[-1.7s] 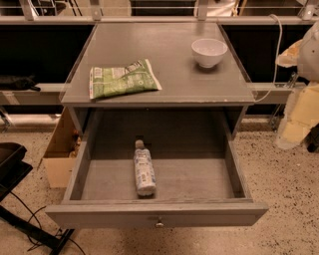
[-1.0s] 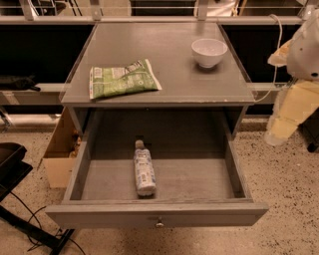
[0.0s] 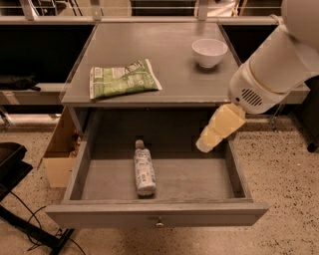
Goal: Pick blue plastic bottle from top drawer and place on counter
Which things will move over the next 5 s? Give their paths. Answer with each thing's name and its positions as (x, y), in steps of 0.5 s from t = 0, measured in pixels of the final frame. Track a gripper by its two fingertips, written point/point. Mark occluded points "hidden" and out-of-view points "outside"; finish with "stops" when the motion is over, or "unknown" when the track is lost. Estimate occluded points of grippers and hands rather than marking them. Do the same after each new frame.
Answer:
robot gripper with yellow fingers: (200, 148)/(234, 92) (179, 159)/(211, 107) (170, 161)/(204, 111) (162, 161)/(199, 115) (147, 161)/(191, 126) (137, 160)/(189, 134) (132, 164)/(185, 143) (126, 166)/(180, 152) (119, 166)/(174, 157) (114, 167)/(169, 158) (113, 167)/(167, 157)

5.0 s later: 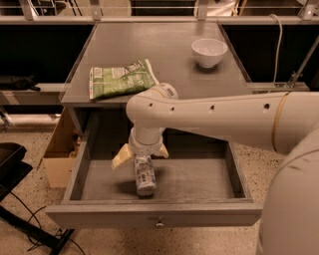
plastic water bottle with blue label: (145, 168) (149, 166) (151, 165) (151, 165) (157, 166) (165, 162) (172, 150) (162, 111) (148, 74) (138, 49) (137, 44)
robot gripper with yellow fingers: (113, 167)/(167, 157) (132, 170)/(164, 161) (140, 170)/(163, 162) (141, 170)/(163, 162) (146, 170)/(168, 160) (154, 168)/(174, 154) (160, 161)/(177, 142) (148, 125)/(166, 104) (134, 88)/(153, 66) (125, 64)/(144, 40) (124, 59)/(143, 36)

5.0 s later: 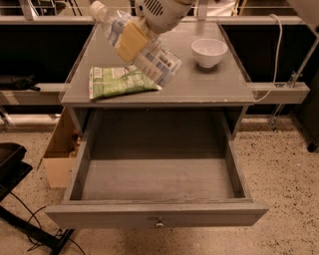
plastic water bottle with blue label: (137, 44) (137, 23) (138, 2) (135, 1) (133, 0) (133, 6) (134, 12) (135, 17) (136, 22) (137, 27) (136, 29)
robot gripper with yellow fingers: (124, 59)/(143, 36) (123, 30)/(142, 18) (123, 2)/(141, 0) outside outside outside outside (124, 20)/(137, 13) (125, 25)/(139, 18) (126, 29)/(140, 22) (125, 30)/(140, 23)

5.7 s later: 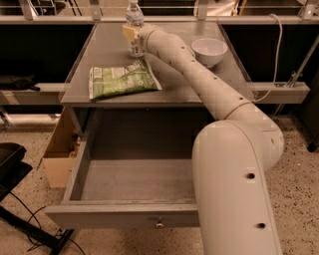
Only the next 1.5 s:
robot gripper with yellow fingers: (123, 30)/(140, 22) (112, 33)/(146, 23) (105, 27)/(145, 16) (101, 21)/(142, 8)

